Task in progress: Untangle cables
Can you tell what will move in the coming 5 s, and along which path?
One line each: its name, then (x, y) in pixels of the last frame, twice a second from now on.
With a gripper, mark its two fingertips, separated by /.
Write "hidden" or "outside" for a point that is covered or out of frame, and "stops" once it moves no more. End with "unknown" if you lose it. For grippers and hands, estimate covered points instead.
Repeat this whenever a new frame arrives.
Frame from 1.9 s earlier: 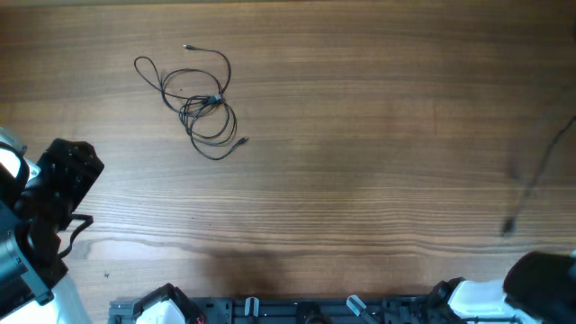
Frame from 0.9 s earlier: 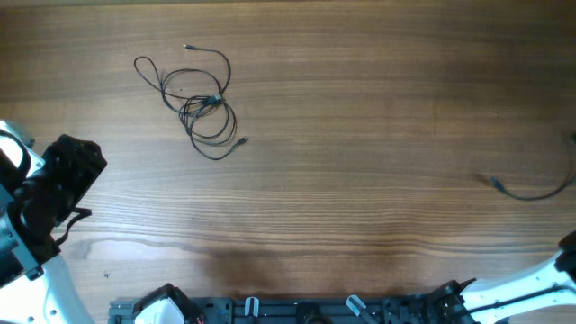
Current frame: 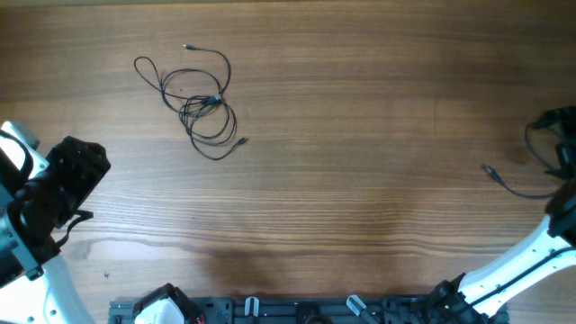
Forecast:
thick black cable: (531, 185) (531, 185) (531, 185) (531, 184) (533, 184) (533, 187) (537, 201) (539, 207) (534, 202) (523, 188) (525, 172)
robot's right gripper: (538, 130)/(550, 171) (510, 144)/(531, 182) (471, 172)/(472, 172) (492, 159)/(492, 159) (542, 173)/(542, 174) (574, 180)/(574, 181) outside outside outside/(560, 214) (543, 169)/(547, 209) (561, 186)/(561, 186)

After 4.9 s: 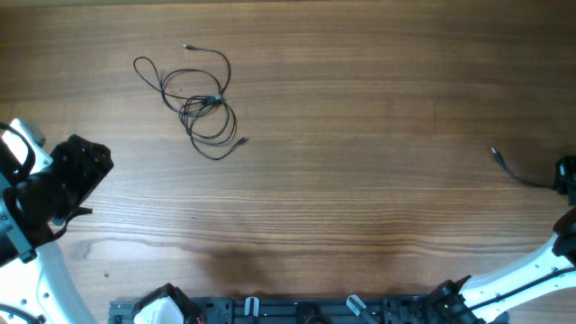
thick black cable: (521, 175) (538, 163) (549, 151) (556, 143) stops
robot's left gripper: (84, 178)/(107, 150) (85, 178)/(108, 150) (85, 178)/(108, 150) (86, 176)/(108, 148) (83, 171)/(105, 143) (79, 165)/(103, 140) (89, 150)/(117, 129) (109, 143)/(134, 126) (120, 136)/(143, 120) (83, 113)/(110, 98) (92, 136)/(112, 123)
robot's right gripper: (559, 188)/(559, 189) outside outside (571, 169)/outside (538, 148)/(548, 188) (479, 99)/(498, 122) (317, 136)/(335, 127) (229, 155)/(246, 126) (193, 163)/(209, 129) (215, 163)/(243, 146) (281, 128)/(322, 106)

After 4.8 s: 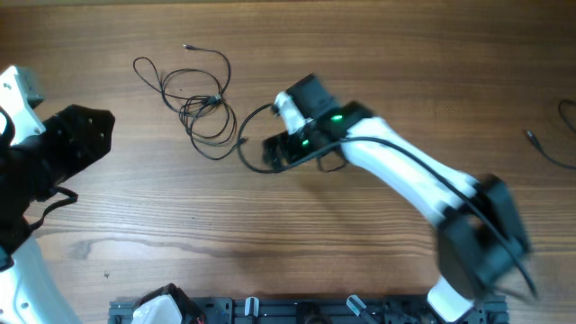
long thin black cable: (186, 83) (186, 83) (186, 83) (186, 83) (186, 83) (188, 82) (193, 78) (178, 68) (172, 73) (169, 83) (160, 84)
short coiled black cable: (212, 127) (212, 127) (212, 127) (212, 127) (212, 127) (212, 127) (211, 127) (204, 128) (187, 146) (187, 166) (190, 162)
robot's left gripper: (90, 130)/(112, 116) (104, 141)/(120, 129) (120, 140)/(134, 126) (156, 115)/(172, 99) (155, 95)/(169, 77) (167, 89)/(174, 78) (192, 67)/(192, 67) outside outside outside outside
robot's right gripper: (265, 159)/(300, 143) (321, 123)/(373, 95) (350, 181)/(402, 165) (343, 192)/(392, 175) (340, 201)/(387, 184) (340, 203)/(388, 186) (340, 204)/(388, 187) (341, 206)/(389, 189) (327, 201)/(372, 182) (264, 206)/(280, 162) (226, 198)/(239, 159)

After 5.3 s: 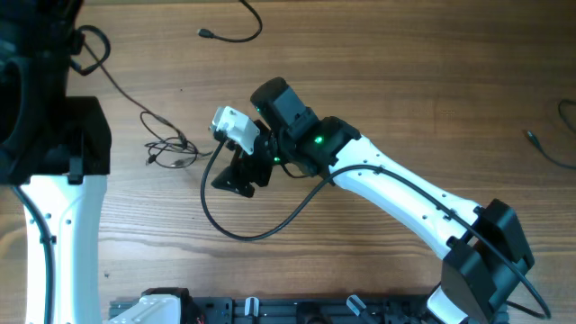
long thin black cable: (148, 79) (148, 80) (147, 81) (146, 83) (142, 88) (139, 96) (138, 107) (137, 117) (135, 113) (134, 102) (110, 113)
short coiled black cable: (176, 151) (175, 155) (174, 158) (173, 162) (168, 168) (165, 180) (166, 200) (165, 218) (159, 214) (181, 177) (283, 154)
robot's right gripper: (213, 183)/(227, 148) (193, 175)/(208, 144) (182, 202)/(194, 173) (182, 208)/(193, 179) (174, 198)/(186, 169) (177, 197)/(190, 172) (171, 190)/(183, 167) (173, 194)/(187, 169) (163, 211)/(170, 197) (222, 167)/(222, 167) (362, 136)/(363, 136)

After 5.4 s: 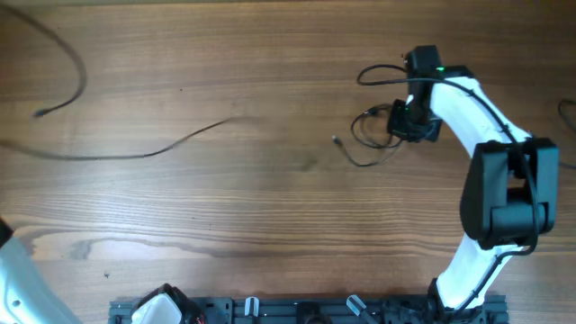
long thin black cable: (90, 121) (49, 140) (94, 144) (155, 139) (208, 131) (240, 135) (246, 134) (249, 129) (253, 124) (252, 121) (244, 129)
short coiled black cable: (371, 135) (338, 118) (352, 38) (455, 22) hidden (564, 138) (562, 131) stops
robot's left gripper: outside outside outside (203, 2)/(203, 2) (297, 24)/(297, 24) (335, 43)/(335, 43) (333, 32)/(333, 32) outside outside outside outside
robot's right gripper: (403, 137)/(404, 137) (359, 115)/(359, 115) (378, 36)/(378, 36) outside outside outside outside (412, 64)/(439, 81) (301, 130)/(315, 103) (275, 145)/(255, 101) (251, 151)/(224, 102)

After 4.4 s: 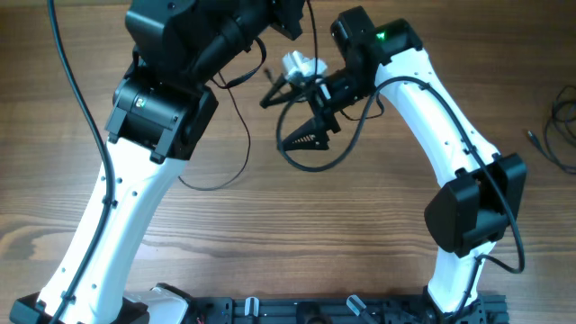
long thin black cable: (254, 119) (244, 131) (247, 124) (250, 121) (265, 122) (280, 129) (336, 118) (448, 88) (521, 87) (541, 93) (551, 109)
robot's left gripper: outside outside outside outside outside outside outside (212, 23)/(266, 13) (226, 42)/(275, 34) (235, 43)/(285, 37) (247, 46)/(297, 42)
robot's right gripper: (278, 147)/(261, 105) (254, 154)/(226, 105) (228, 106)/(234, 67) (235, 75)/(266, 55) (240, 56)/(244, 53) (298, 84)/(298, 84) (399, 83)/(400, 83) (544, 46)/(544, 46) outside outside outside

